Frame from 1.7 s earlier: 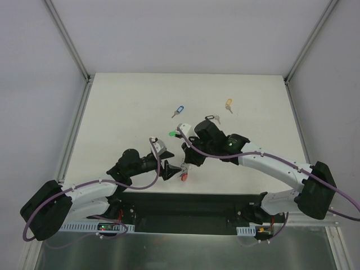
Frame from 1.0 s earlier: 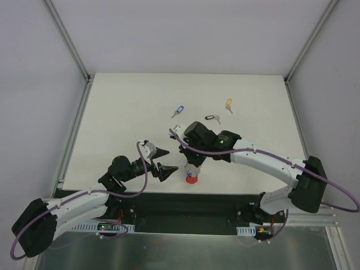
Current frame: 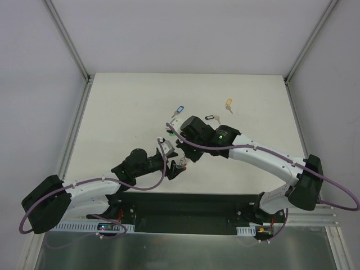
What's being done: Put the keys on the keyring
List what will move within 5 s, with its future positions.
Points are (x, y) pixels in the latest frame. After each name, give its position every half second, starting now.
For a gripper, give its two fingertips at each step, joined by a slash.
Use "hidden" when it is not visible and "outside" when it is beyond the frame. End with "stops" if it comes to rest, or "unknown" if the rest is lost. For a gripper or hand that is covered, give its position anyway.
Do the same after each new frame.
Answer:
metal keyring holder with red handle: (183, 162) (183, 161) (184, 159) (184, 159) (189, 157) (193, 157) (188, 166) (184, 169) (181, 172) stops
key with solid blue tag: hidden hidden hidden hidden hidden (187, 157) (180, 164) (176, 166) (172, 168) stops
robot's left gripper: (178, 154)/(185, 166) (182, 160)/(182, 160) (179, 160)/(179, 160) (180, 159)/(180, 159) (177, 160)/(177, 160) (191, 158)/(191, 158) (175, 167)/(178, 168) (156, 160)/(168, 163) (165, 153)/(172, 156) (172, 159)/(179, 162) (174, 160)/(181, 163)
robot's right gripper: (186, 156)/(186, 156) (189, 157)/(189, 157) (189, 163)/(191, 160) (193, 162)/(196, 159) (192, 153)/(196, 149) (209, 152)/(215, 150) (208, 159)/(214, 155) (203, 160)/(211, 155) (200, 158)/(207, 153) (201, 172)/(205, 169) (197, 173)/(200, 171)

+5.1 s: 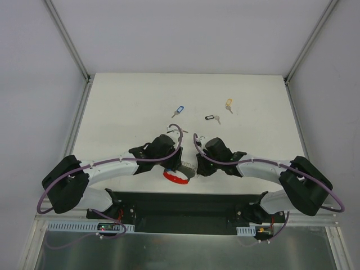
robot's left gripper: (174, 161)/(181, 164) (176, 161)/(182, 164) (182, 167)/(185, 171) (189, 169)/(190, 171) (192, 171)/(192, 172) (187, 167)/(187, 170) (190, 169)/(190, 174) (190, 165)/(191, 170) (193, 165)/(193, 168) (193, 171)/(193, 171) (190, 168)/(190, 168)
robot's right gripper: (197, 172)/(198, 172) (197, 169)/(197, 169) (194, 168)/(194, 168) (193, 170)/(193, 170) (194, 171)/(194, 171) (193, 170)/(193, 170) (193, 170)/(193, 170) (193, 171)/(193, 171) (193, 171)/(193, 171) (194, 171)/(194, 171) (197, 162)/(200, 157)

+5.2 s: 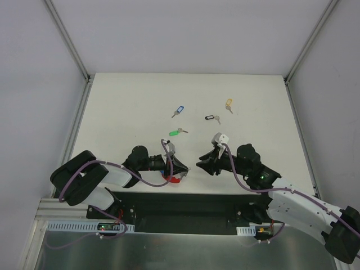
metal keyring holder with red handle: (175, 172) (175, 172) (176, 171) (178, 169) (184, 169) (190, 166) (194, 164) (191, 161) (188, 160) stops
key with solid blue tag: (163, 172) (163, 171) (163, 171) hidden hidden (188, 164) (205, 177) (206, 172) (205, 170) stops
robot's left gripper: (188, 168)/(188, 168) (188, 167)/(188, 167) (188, 166)/(188, 166) (184, 156)/(187, 169) (182, 159)/(189, 176) (186, 159)/(193, 173) (183, 151)/(188, 158) (173, 140)/(181, 148) (169, 151)/(177, 164) (171, 155)/(178, 169) (179, 154)/(184, 169)
robot's right gripper: (196, 164)/(199, 159) (191, 169)/(192, 166) (188, 168)/(188, 168) (189, 163)/(189, 163) (192, 164)/(192, 164) (196, 166)/(196, 166) (197, 170)/(197, 170) (185, 163)/(185, 163) (181, 160)/(181, 160) (182, 161)/(182, 161) (183, 164)/(183, 164)

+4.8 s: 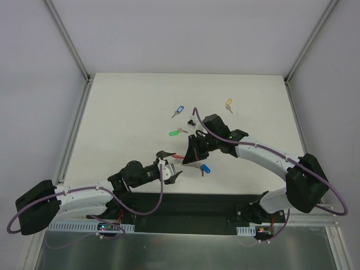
metal keyring holder with red handle: (188, 161) (187, 163) (188, 164) (188, 164) (188, 165) (188, 166) (184, 167) (183, 169) hidden hidden (192, 177)
key with solid blue tag: (205, 169) (205, 169) (205, 169) (205, 169) (205, 169) (204, 170) hidden hidden hidden hidden (197, 183)
robot's left gripper: (176, 154)/(182, 169) (181, 156)/(185, 168) (183, 161)/(185, 168) (184, 165)/(185, 168) (184, 164)/(185, 168) (186, 161)/(187, 164) (194, 167)/(193, 170) (194, 168)/(194, 171) (194, 169)/(194, 172) (194, 171)/(193, 174) (192, 159)/(191, 168)
robot's right gripper: (183, 163)/(183, 163) (183, 167)/(183, 167) (184, 168)/(184, 168) (183, 168)/(184, 168) (192, 160)/(197, 153) (195, 171)/(198, 157) (197, 168)/(198, 158) (195, 170)/(195, 163) (193, 174)/(193, 167) (192, 173)/(192, 171) (193, 168)/(193, 168)

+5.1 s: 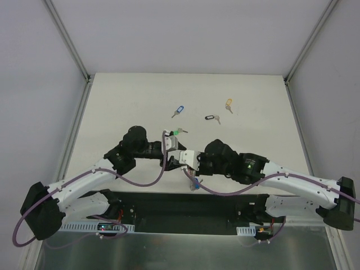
metal keyring holder with red handle: (192, 177) (186, 172) (185, 170) (185, 170) (185, 170) (185, 170) (182, 166) (174, 156) (162, 152) stops
key with solid blue tag: (197, 183) (190, 177) (189, 175) (189, 175) (189, 175) (189, 175) (189, 175) (185, 172) (169, 165) stops
key with black tag: (213, 119) (213, 119) (213, 119) (213, 119) (213, 119) (213, 119) (213, 119) (213, 119) (213, 119) (211, 128) (208, 151)
robot's left gripper: (187, 150)/(188, 163) (181, 151)/(183, 161) (185, 159)/(186, 163) (187, 159)/(187, 162) (187, 161)/(188, 162) (187, 161)/(187, 161) (183, 155)/(183, 155) (171, 146)/(171, 146) (161, 141)/(161, 141) stops
robot's right gripper: (193, 164)/(193, 164) (191, 163)/(191, 163) (189, 162)/(189, 162) (189, 163)/(189, 163) (188, 163)/(188, 163) (188, 164)/(190, 159) (209, 137)/(221, 132) (212, 121)/(220, 120) (217, 121)/(221, 120) (218, 127)/(218, 127) (206, 160)/(208, 159)

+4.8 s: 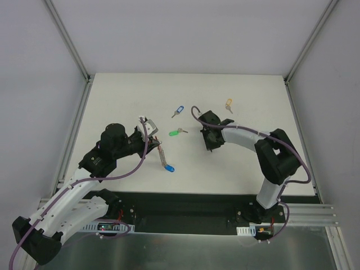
key with black tag: (210, 147) (205, 159) (206, 161) hidden hidden (198, 158) (200, 161) (200, 162) (192, 157) stops
robot's right gripper: (211, 149)/(211, 149) (204, 153)/(210, 151) (201, 157)/(205, 155) (203, 159)/(204, 158) (200, 149)/(200, 149) (197, 158)/(197, 158) (201, 161)/(201, 161) (199, 159)/(199, 159) (187, 153)/(187, 152) (184, 151)/(188, 147) (186, 151)/(190, 147)

